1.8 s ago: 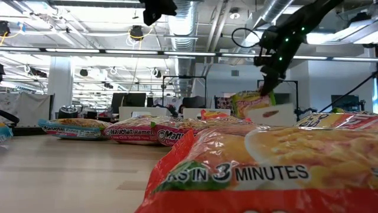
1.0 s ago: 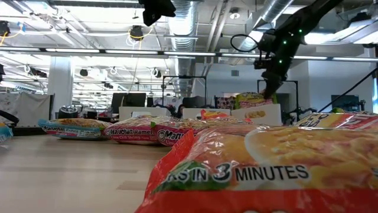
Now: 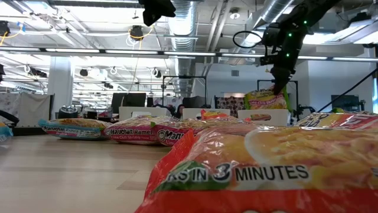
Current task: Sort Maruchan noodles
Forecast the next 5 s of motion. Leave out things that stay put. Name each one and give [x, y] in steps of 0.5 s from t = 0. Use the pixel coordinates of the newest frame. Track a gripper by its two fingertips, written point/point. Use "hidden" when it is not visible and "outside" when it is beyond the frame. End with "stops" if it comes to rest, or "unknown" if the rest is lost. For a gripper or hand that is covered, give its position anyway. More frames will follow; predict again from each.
yellow-green lime chili noodle packet: [266, 105] [262, 107] [263, 115] stops
robot's left gripper: [174, 15]/[175, 11] [174, 15]/[175, 11] [173, 17]/[173, 13] [171, 19]/[172, 15] [170, 24]/[171, 21] [166, 26]/[167, 23] [162, 29]/[163, 26] stops
robot's right gripper: [274, 94]/[275, 94] [269, 100]/[270, 100] [269, 108]/[270, 108] [271, 109]/[274, 107] [266, 94]/[270, 93] [277, 93]/[281, 92] [264, 78]/[269, 84] [253, 83]/[258, 91] [252, 98]/[258, 104] [263, 115]/[269, 117] [278, 115]/[284, 116]

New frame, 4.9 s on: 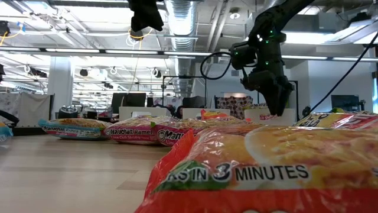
white plastic basket: [269, 120] [273, 120] [276, 120] stops
robot's left gripper: [162, 29]/[162, 26] [161, 29]/[162, 26] [161, 29]/[162, 26] [158, 22]/[159, 18] [135, 8]/[136, 3] outside [105, 0]/outside [106, 19]/[106, 15] [115, 30]/[116, 26] stops
robot's right gripper: [275, 115]/[281, 116] [287, 115]/[292, 114] [285, 110]/[288, 112] [248, 63]/[251, 72] [244, 44]/[245, 53] [238, 47]/[234, 53] [231, 71]/[226, 76] [225, 91]/[221, 95] [221, 106]/[216, 111] [222, 111]/[218, 115] [223, 123]/[220, 127]

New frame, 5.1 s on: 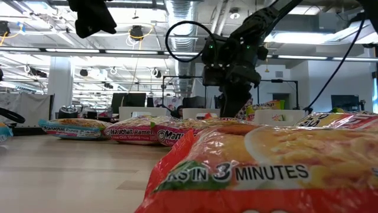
orange noodle packet: [231, 126] [234, 126] [233, 118] [222, 94] [215, 88] [209, 87] [203, 85] [201, 100] [203, 107] [205, 109] [206, 110]
robot's left gripper: [116, 31]/[116, 27] [115, 32]/[115, 28] [115, 32]/[115, 28] [109, 37]/[109, 33] [112, 42]/[112, 39] [123, 39]/[124, 37] [128, 36]/[129, 35] [125, 39]/[127, 38] stops
robot's right gripper: [224, 124]/[221, 129] [223, 128]/[223, 128] [221, 113]/[221, 113] [210, 83]/[210, 83] [197, 66]/[197, 66] [201, 66]/[201, 66] [199, 77]/[199, 77] [197, 92]/[197, 92] [201, 103]/[201, 103] stops

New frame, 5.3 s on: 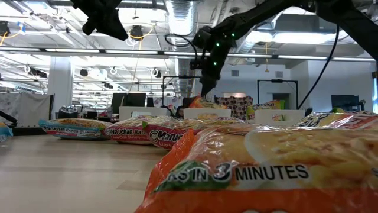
robot's left gripper: [125, 39]/[127, 38] [125, 39]/[127, 38] [125, 40]/[127, 38] [124, 41]/[126, 39] [124, 41]/[126, 39] [116, 49]/[118, 48] [112, 52]/[113, 50] [88, 50]/[89, 45] [53, 44]/[53, 38] [17, 78]/[17, 67] outside
robot's right gripper: [201, 95]/[202, 93] [190, 92]/[192, 91] [192, 108]/[193, 108] [197, 114]/[199, 114] [192, 108]/[193, 108] [194, 81]/[196, 82] [200, 70]/[202, 72] [207, 64]/[209, 67] [208, 59]/[210, 62] stops

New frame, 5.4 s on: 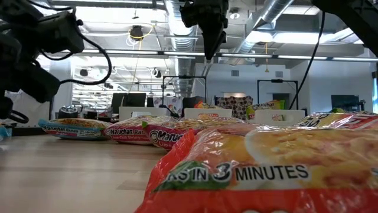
blue less-sodium noodle packet: [2, 133] [3, 135] [9, 135] [17, 125] [32, 123] [38, 128] [37, 131] [46, 129] [59, 125] [71, 122] [79, 122]
blue less-sodium noodle packet: [77, 129] [77, 129] [77, 129] [77, 129] [77, 129] [77, 129] [86, 129] hidden hidden hidden hidden
robot's left gripper: outside outside outside [22, 92]/[22, 91] [56, 97]/[56, 97] [69, 107]/[69, 106] [58, 127]/[59, 116] [54, 134]/[54, 124] [52, 118]/[52, 118] [94, 94]/[94, 94] [118, 101]/[118, 101]
robot's right gripper: [208, 57]/[210, 60] [207, 57]/[209, 60] [204, 57]/[206, 60] [205, 57]/[207, 60] [204, 45]/[205, 49] [202, 37]/[204, 40] [202, 37]/[204, 41] [202, 37]/[204, 41] [203, 40]/[205, 43] [205, 42]/[207, 45] [215, 30]/[217, 34]

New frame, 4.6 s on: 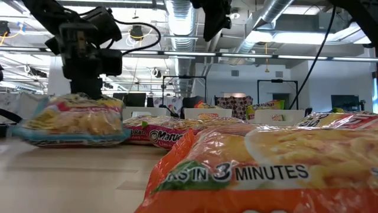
blue less-sodium noodle packet: [73, 121] [80, 122] [87, 123] [90, 124] stops
robot's left gripper: [101, 98]/[101, 98] [118, 101]/[118, 101] [117, 94]/[117, 92] [118, 94]/[118, 90] [136, 70]/[136, 66] [144, 34]/[143, 31] outside outside outside outside outside
robot's right gripper: [207, 38]/[209, 41] [217, 31]/[219, 34] [208, 19]/[211, 26] outside/[185, 3] [166, 11]/[170, 25] [158, 29]/[162, 42] [132, 35]/[138, 47] [117, 69]/[125, 79] [115, 82]/[124, 91] [115, 112]/[125, 120] [118, 115]/[121, 117]

